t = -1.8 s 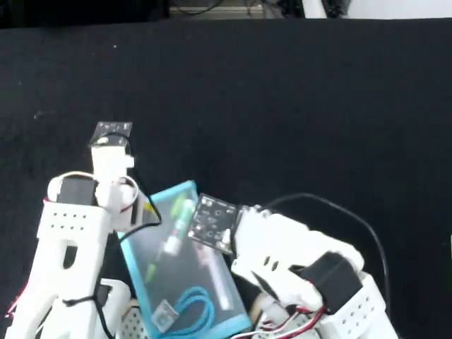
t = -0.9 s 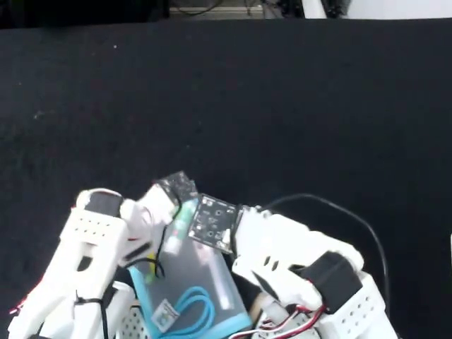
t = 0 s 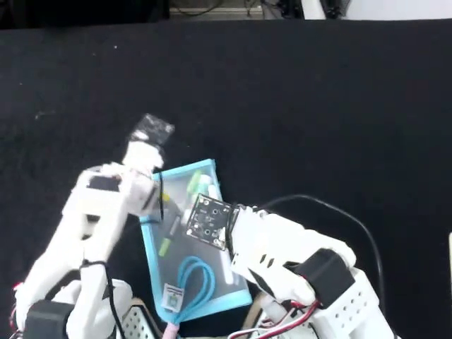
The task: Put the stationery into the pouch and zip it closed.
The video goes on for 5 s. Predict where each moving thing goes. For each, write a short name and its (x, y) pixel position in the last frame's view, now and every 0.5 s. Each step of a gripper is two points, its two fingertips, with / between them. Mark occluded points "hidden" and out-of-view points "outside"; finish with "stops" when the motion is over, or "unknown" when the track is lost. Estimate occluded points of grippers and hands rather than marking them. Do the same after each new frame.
translucent blue-trimmed zipper pouch: (194, 241) (194, 241) (196, 235) (205, 206) (202, 206) (202, 206) (202, 206) (201, 205) (201, 205) (231, 203) (244, 194)
left gripper: (171, 200)/(164, 198) (153, 261)/(145, 264) (174, 254)/(167, 253) (194, 198)/(189, 198) (141, 172)/(136, 177) (111, 165)/(108, 170) stops
right gripper: (212, 242)/(216, 232) (212, 242)/(216, 232) (215, 238)/(219, 229) (230, 219)/(235, 211) (207, 243)/(213, 231) (187, 257)/(196, 229) (182, 268)/(191, 234) (178, 261)/(182, 239) (192, 244)/(196, 235) (277, 231)/(283, 225) (312, 206)/(319, 203)

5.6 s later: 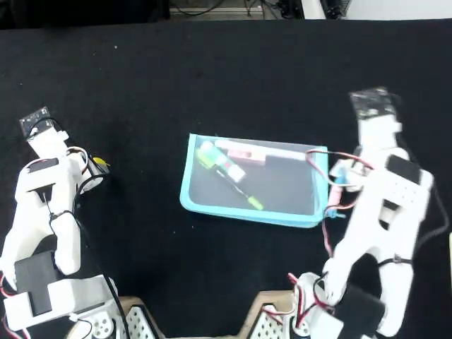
translucent blue-trimmed zipper pouch: (255, 180) (255, 180) (255, 180) (255, 180) (255, 180) (269, 188) (280, 194) stops
right gripper: (338, 174)/(347, 172) (352, 194)/(355, 183) (348, 206)/(350, 190) (332, 211)/(336, 192) (316, 216)/(322, 195) (334, 214)/(339, 199) (349, 216)/(354, 204) (346, 228)/(353, 212) (344, 236)/(352, 218) (344, 232)/(351, 217) (345, 230)/(350, 220)

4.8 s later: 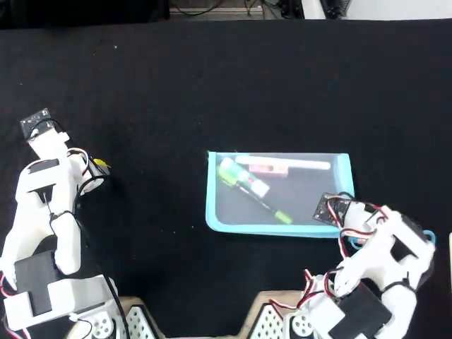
translucent blue-trimmed zipper pouch: (280, 194) (280, 194) (276, 159) (261, 138) (291, 134) (257, 143) (227, 153) (228, 161) (230, 172) (235, 188) (239, 197)
left gripper: (111, 167)/(108, 173) (111, 167)/(108, 173) (111, 167)/(108, 173) (122, 154)/(119, 161) (134, 131)/(132, 138) (154, 132)/(151, 139) (177, 147)/(172, 155) (200, 175)/(193, 181) (209, 184)/(199, 178) (201, 173)/(191, 143) (213, 173)/(207, 133)
right gripper: (345, 231)/(350, 220) (345, 230)/(350, 220) (337, 164)/(344, 157) (311, 121)/(319, 114) (293, 82)/(303, 74) (271, 80)/(282, 69) (257, 92)/(268, 80) (257, 111)/(269, 100) (261, 135)/(273, 126) (270, 161)/(281, 151) (272, 173)/(283, 164)

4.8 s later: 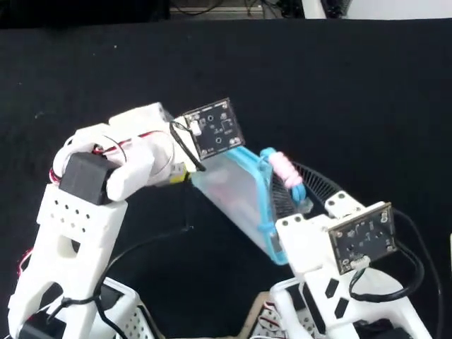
translucent blue-trimmed zipper pouch: (238, 196) (242, 198) (245, 199) (258, 184) (230, 157) (206, 161) (208, 169) (209, 182) (206, 184) (209, 180) (209, 178)
left gripper: (201, 173)/(193, 133) (230, 174)/(227, 133) (242, 198)/(241, 155) (243, 191)/(239, 174) (196, 180)/(190, 165) (172, 193)/(162, 181) (171, 194)/(160, 181) (174, 198)/(164, 186) (185, 196)/(174, 178) (194, 182)/(183, 164) (198, 180)/(187, 162)
right gripper: (273, 169)/(284, 160) (271, 179)/(282, 169) (271, 185)/(282, 177) (273, 182)/(284, 174) (263, 162)/(274, 151) (249, 154)/(260, 140) (256, 163)/(266, 148) (253, 186)/(262, 171) (252, 189)/(261, 174) (253, 189)/(262, 174) (255, 187)/(264, 174)

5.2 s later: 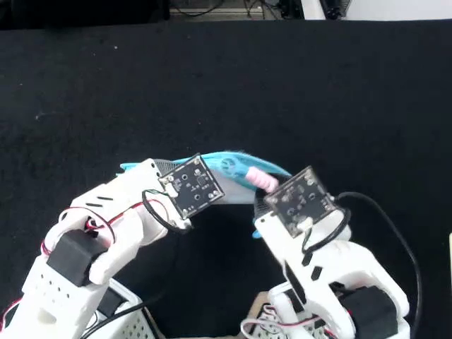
translucent blue-trimmed zipper pouch: (208, 179) (209, 184) (201, 191) (194, 197) (194, 201) (187, 201) (185, 201) (185, 200) (182, 180) (186, 177) (177, 174)
left gripper: (198, 182)/(187, 165) (206, 185)/(197, 170) (200, 186)/(192, 171) (188, 189)/(181, 176) (174, 215)/(167, 202) (164, 218)/(151, 191) (172, 211)/(152, 176) (184, 204)/(165, 172) (180, 191)/(169, 178) (179, 191)/(169, 179) (168, 194)/(158, 184)
right gripper: (256, 186)/(266, 173) (263, 195)/(273, 182) (247, 214)/(257, 199) (225, 220)/(235, 205) (214, 207)/(225, 184) (206, 203)/(216, 181) (203, 203)/(213, 183) (203, 203)/(213, 182) (202, 203)/(211, 186) (223, 175)/(231, 160) (224, 175)/(231, 161)

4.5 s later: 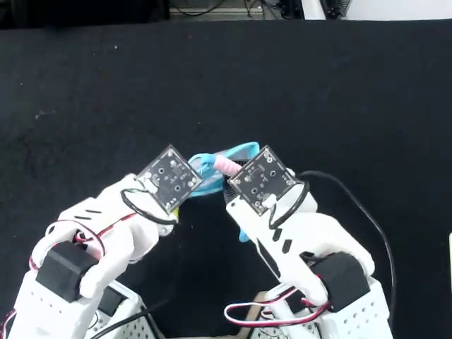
translucent blue-trimmed zipper pouch: (186, 177) (177, 174) (168, 171) (162, 169) (161, 168) (160, 166) (159, 166) (160, 166) (159, 171) (155, 179) (155, 179)
left gripper: (179, 191)/(169, 179) (168, 194)/(158, 184) (156, 197)/(147, 189) (147, 198)/(139, 190) (144, 195)/(137, 188) (143, 195)/(135, 187) (143, 195)/(135, 187) (144, 194)/(136, 187) (146, 195)/(138, 187) stops
right gripper: (223, 175)/(231, 160) (224, 175)/(231, 161) (225, 176)/(232, 161) (218, 183)/(230, 164) (197, 189)/(215, 163) (178, 183)/(192, 155) (174, 180)/(185, 151) (186, 169)/(196, 145) (198, 157)/(206, 142) (203, 151)/(209, 144) (200, 152)/(206, 145)

